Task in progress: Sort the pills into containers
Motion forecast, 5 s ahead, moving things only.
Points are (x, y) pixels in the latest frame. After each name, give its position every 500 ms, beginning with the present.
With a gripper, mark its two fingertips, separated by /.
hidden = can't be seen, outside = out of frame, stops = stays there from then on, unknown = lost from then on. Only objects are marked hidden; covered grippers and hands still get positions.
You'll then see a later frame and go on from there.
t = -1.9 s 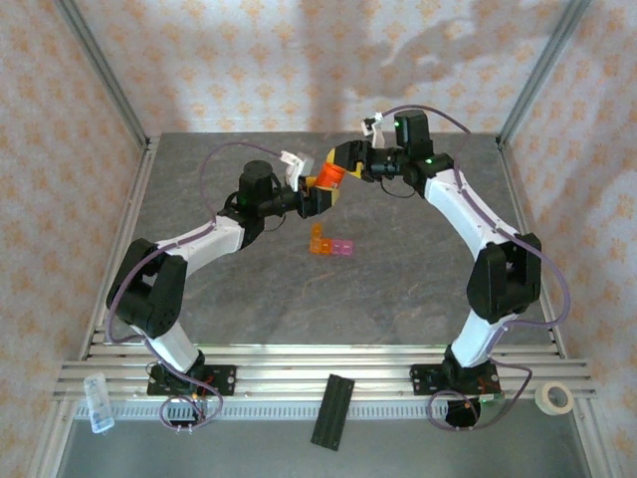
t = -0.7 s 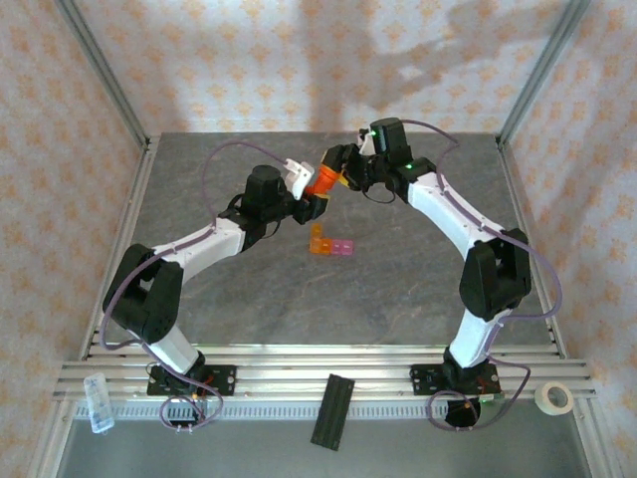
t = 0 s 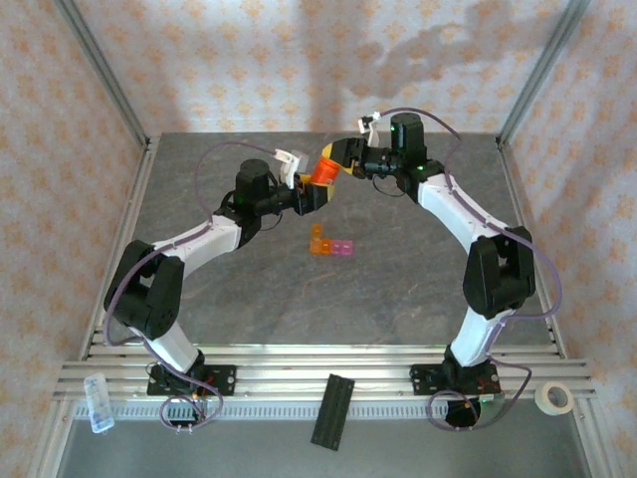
orange pill bottle: (322, 176) (324, 182) (326, 187) (328, 188) (328, 183) (325, 182) (327, 188) stops
orange bottle cap: (329, 162) (332, 168) (335, 173) (337, 174) (337, 169) (333, 169) (336, 174) stops
robot's left gripper: (321, 180)/(331, 187) (314, 189)/(327, 199) (315, 191)/(328, 202) (316, 191)/(329, 202) (325, 188)/(336, 196) (317, 187)/(330, 197) (319, 189)/(332, 200) (320, 192)/(333, 203) (326, 186)/(337, 194) (326, 183)/(337, 191) (322, 191)/(334, 202)
robot's right gripper: (325, 155)/(332, 160) (343, 149)/(360, 167) (326, 163)/(344, 181) (330, 169)/(339, 178) (335, 161)/(342, 167) (347, 149)/(362, 165) (329, 164)/(346, 181) (331, 170)/(340, 179) (333, 159)/(340, 165) (339, 149)/(353, 162) (342, 152)/(358, 172)

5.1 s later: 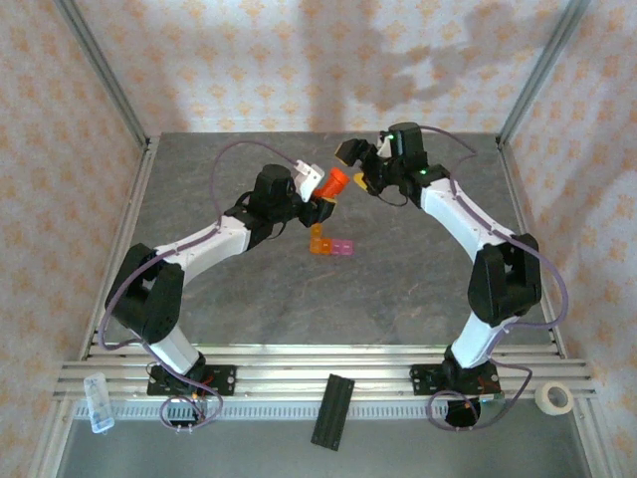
orange pill bottle: (329, 187) (330, 188) (331, 185) (336, 177) (340, 172) (335, 174) (334, 183) stops
orange bottle cap: (339, 174) (340, 175) (342, 172) (348, 163) (353, 158) (347, 162) (345, 171) stops
robot's left gripper: (321, 190)/(334, 201) (322, 191)/(334, 201) (322, 191)/(334, 200) (337, 177)/(344, 183) (338, 178)/(345, 183) (330, 180)/(339, 185) (330, 189)/(341, 200) (325, 188)/(338, 199) stops
robot's right gripper: (337, 156)/(354, 176) (332, 166)/(343, 179) (334, 165)/(342, 175) (346, 146)/(351, 154) (348, 146)/(352, 153) (357, 139)/(367, 155) (351, 145)/(366, 166) (341, 156)/(357, 177) (339, 162)/(350, 178) (336, 163)/(348, 181) (337, 168)/(345, 179)

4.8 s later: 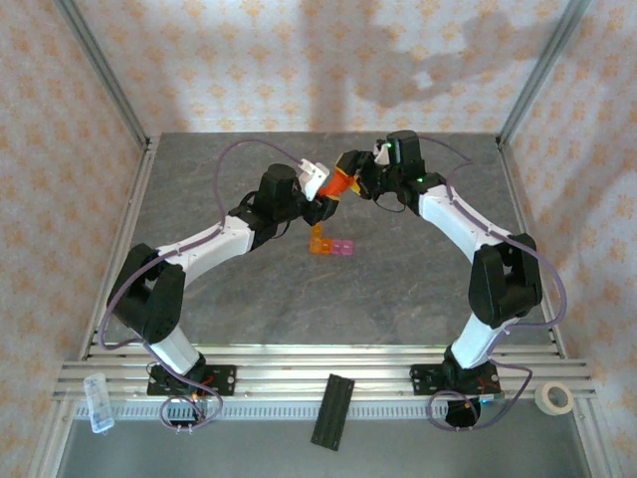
orange pill bottle: (333, 187) (332, 181) (333, 168) (328, 164) (318, 170) (304, 176) (296, 182) (287, 170) (296, 170) (304, 168) (306, 158)
orange bottle cap: (344, 174) (344, 169) (359, 148) hidden hidden hidden (392, 227) (392, 227) hidden hidden hidden
robot's left gripper: (324, 187)/(337, 198) (323, 182)/(335, 191) (331, 173)/(338, 177) (327, 166)/(333, 170) (312, 177)/(322, 180) (297, 182)/(310, 184) (288, 196)/(303, 196) (280, 176)/(295, 170) (291, 172)/(304, 164) (299, 175)/(312, 169) (302, 163)/(316, 158)
robot's right gripper: (337, 166)/(347, 180) (338, 161)/(344, 170) (353, 142)/(357, 148) (376, 160)/(385, 167) (399, 198)/(411, 204) (394, 217)/(409, 223) (386, 217)/(406, 226) (365, 207)/(386, 216) (346, 237)/(366, 242) (345, 238)/(365, 242) (341, 237)/(360, 242)

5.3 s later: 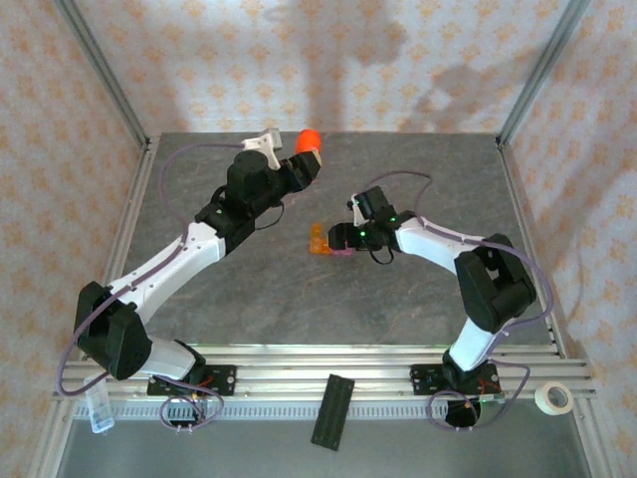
orange pill bottle: (307, 154) (305, 150) (304, 147) (307, 152) (310, 164) (312, 185) (311, 206) (310, 221) (308, 230) (307, 239) (306, 239)
robot's left gripper: (302, 161)/(315, 156) (300, 158)/(314, 152) (299, 155)/(313, 149) (299, 156)/(313, 150) (305, 173)/(319, 170) (306, 195)/(320, 194) (304, 212)/(318, 213) (300, 234)/(315, 235) (299, 240)/(314, 243) stops
robot's right gripper: (333, 241)/(355, 241) (328, 254)/(351, 248) (329, 248)/(352, 243) (328, 247)/(352, 242) (329, 246)/(354, 241) (343, 239)/(369, 238) (348, 233)/(373, 235) (345, 227)/(370, 231) (343, 232)/(367, 236) stops

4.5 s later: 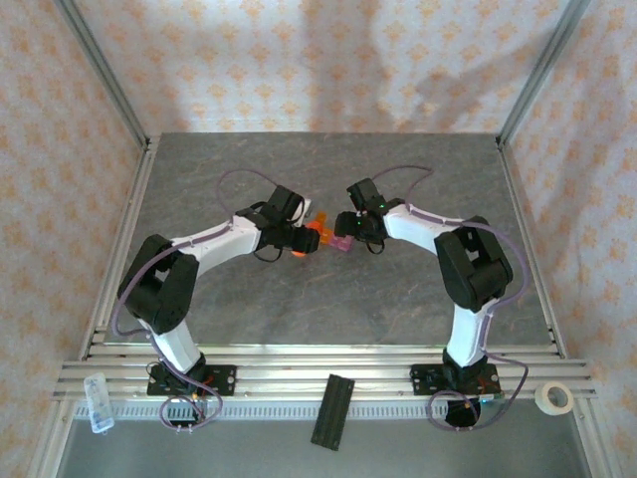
orange pill bottle: (307, 239) (306, 239) (306, 239) (306, 239) (302, 242) (300, 236) (301, 214) (301, 172) (305, 163) (308, 154) (314, 159)
orange bottle cap: hidden hidden hidden hidden hidden (392, 227) (392, 227) (392, 227) (393, 228) (394, 229) (389, 198)
small white pill: hidden hidden hidden (365, 300) (380, 279) (403, 273) (418, 269) (429, 267) (433, 266) (438, 265) (440, 265)
small white pill: hidden hidden hidden (305, 175) (296, 157) (291, 144) (286, 135) stops
robot's left gripper: (299, 239)/(314, 242) (299, 240)/(314, 243) (298, 238)/(313, 241) (298, 240)/(313, 243) (294, 246)/(309, 250) (295, 239)/(309, 243) (300, 221)/(312, 227) (298, 165)/(313, 173) (302, 146)/(317, 156) (304, 148)/(318, 157) (310, 156)/(324, 166)
robot's right gripper: (342, 230)/(366, 235) (342, 231)/(366, 236) (342, 232)/(366, 236) (341, 232)/(365, 236) (340, 232)/(364, 237) (340, 232)/(364, 237) (358, 207)/(382, 216) (385, 207)/(410, 215) (386, 223)/(409, 228) (387, 227)/(404, 230) (386, 207)/(398, 210)

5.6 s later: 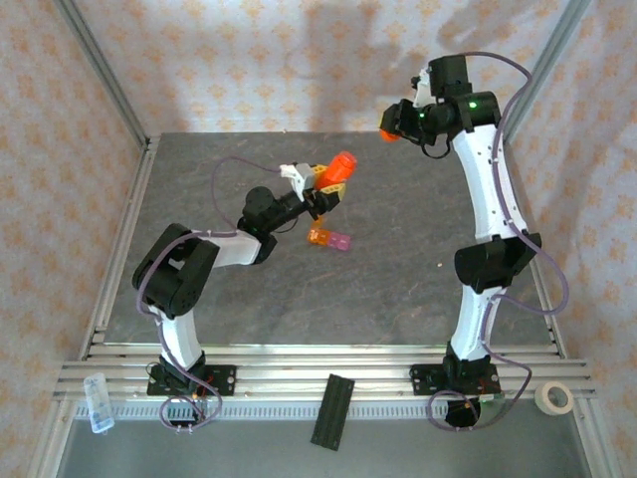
orange pill bottle: (334, 173) (340, 179) (344, 184) (347, 189) (345, 192) (342, 192) (338, 192) (342, 188) (345, 185) (350, 161) (353, 146)
orange bottle cap: (389, 132) (372, 155) (367, 167) (365, 177) (364, 180) (359, 180) (354, 180) (359, 176) (362, 173) (363, 145) (365, 129)
robot's left gripper: (332, 170)/(343, 183) (340, 174)/(349, 189) (344, 178)/(351, 192) (349, 186)/(354, 201) (349, 189)/(352, 204) (347, 193)/(349, 207) (340, 188)/(345, 202) (338, 183)/(346, 197) (345, 182)/(352, 198) (349, 156)/(355, 168) (354, 149)/(358, 158)
robot's right gripper: (384, 127)/(396, 132) (366, 151)/(376, 155) (359, 168)/(368, 172) (360, 177)/(369, 179) (360, 182)/(368, 184) (356, 186)/(364, 189) (349, 178)/(357, 185) (340, 168)/(356, 180) (342, 146)/(363, 163) (374, 116)/(393, 127) (361, 123)/(378, 131)

